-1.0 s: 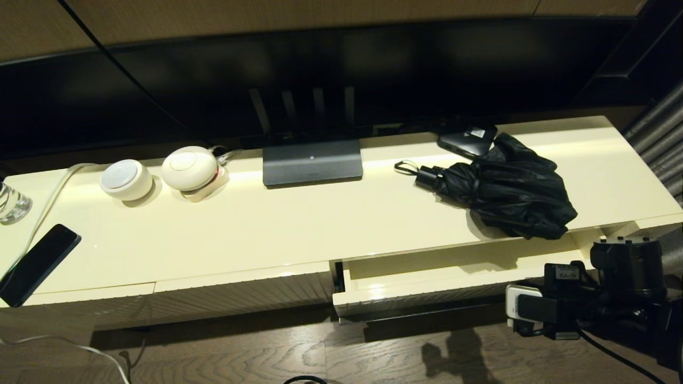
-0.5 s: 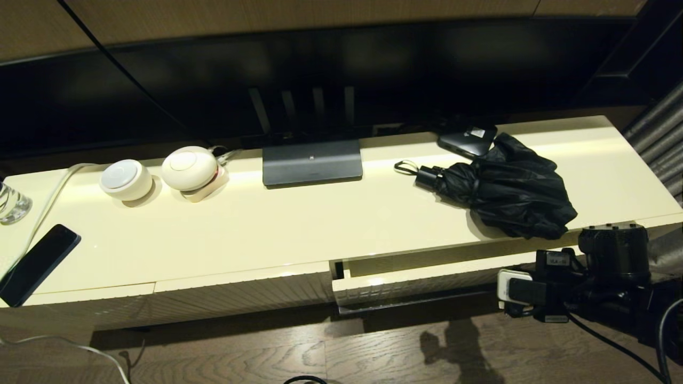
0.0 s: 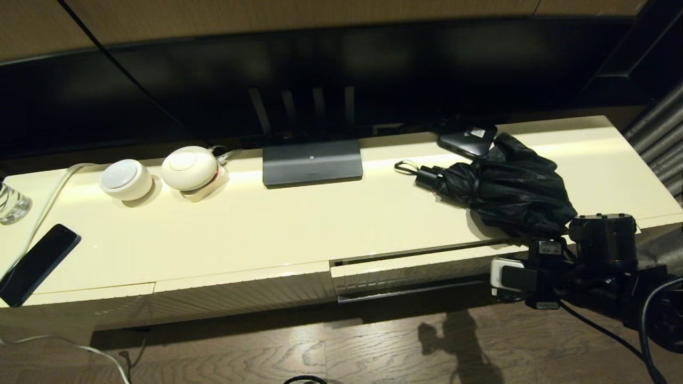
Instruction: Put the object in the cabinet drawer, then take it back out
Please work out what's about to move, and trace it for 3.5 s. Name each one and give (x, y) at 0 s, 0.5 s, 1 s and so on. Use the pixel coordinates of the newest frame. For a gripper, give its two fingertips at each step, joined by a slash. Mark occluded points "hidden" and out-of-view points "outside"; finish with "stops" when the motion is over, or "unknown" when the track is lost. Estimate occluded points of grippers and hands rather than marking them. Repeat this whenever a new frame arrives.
robot's right gripper: (507, 263)/(507, 262) (504, 259)/(504, 258) (519, 274)/(519, 272) (568, 311)/(568, 310) outside outside outside outside

